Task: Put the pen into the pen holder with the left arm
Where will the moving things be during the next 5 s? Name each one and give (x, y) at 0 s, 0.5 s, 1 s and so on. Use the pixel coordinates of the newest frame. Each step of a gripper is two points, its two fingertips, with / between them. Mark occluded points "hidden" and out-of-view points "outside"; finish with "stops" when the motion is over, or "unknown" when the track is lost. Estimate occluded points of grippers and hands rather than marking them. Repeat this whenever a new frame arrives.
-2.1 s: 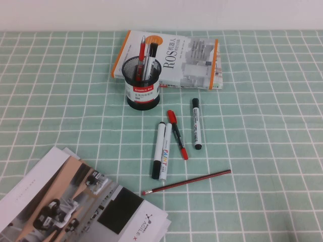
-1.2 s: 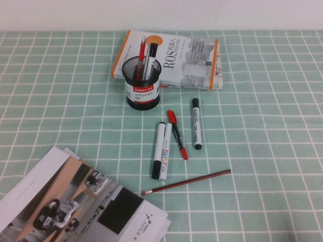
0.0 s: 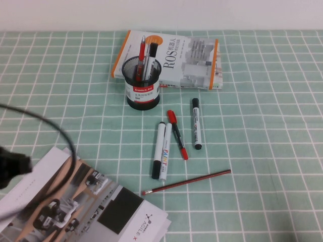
white marker with black cap: (158, 150) (158, 150) (158, 150) (158, 150) (158, 145) (157, 119) (155, 92) (147, 56) (137, 32) (136, 38) (136, 49)
black robot gripper: (1, 188)/(7, 183) (103, 147)/(114, 145) (148, 139)/(157, 135) (152, 141)/(163, 144) (153, 139)/(163, 142) (151, 116)/(161, 119) (150, 94)/(158, 97) (142, 60)/(152, 63) (130, 34)/(143, 35) (130, 38)/(142, 39) (129, 46)/(143, 48)

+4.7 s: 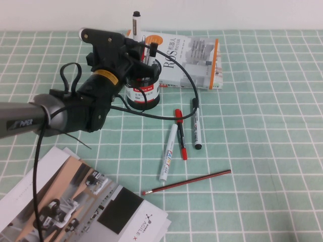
white marker with black cap: (137, 44) (136, 53) (134, 67) (134, 74) stops
black robot gripper: (131, 43)/(143, 44) (127, 48)/(142, 50) (125, 46)/(141, 47) (92, 55)/(106, 55) outside outside outside outside outside outside outside

